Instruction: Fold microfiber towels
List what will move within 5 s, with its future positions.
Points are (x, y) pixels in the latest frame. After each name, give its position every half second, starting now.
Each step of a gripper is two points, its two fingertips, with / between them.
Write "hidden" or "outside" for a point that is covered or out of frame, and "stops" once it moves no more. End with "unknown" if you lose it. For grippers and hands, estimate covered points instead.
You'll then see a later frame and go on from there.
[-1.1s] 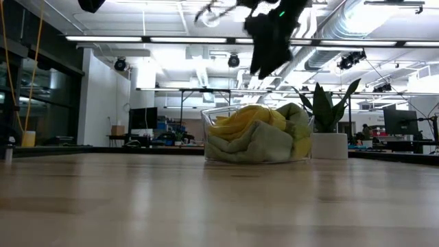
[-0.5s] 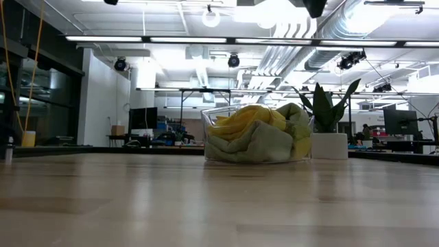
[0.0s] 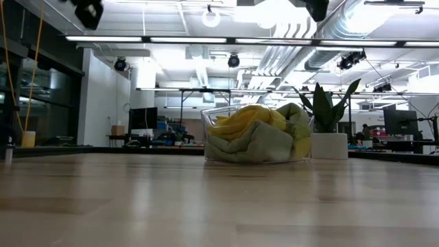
robot's left gripper: outside (92, 4)/(92, 4) (97, 30)/(97, 30) (104, 37)/(104, 37) stops
robot's right gripper: outside outside outside (289, 6)/(289, 6) (332, 42)/(332, 42) (349, 56)/(349, 56) (349, 59)/(349, 60) stops

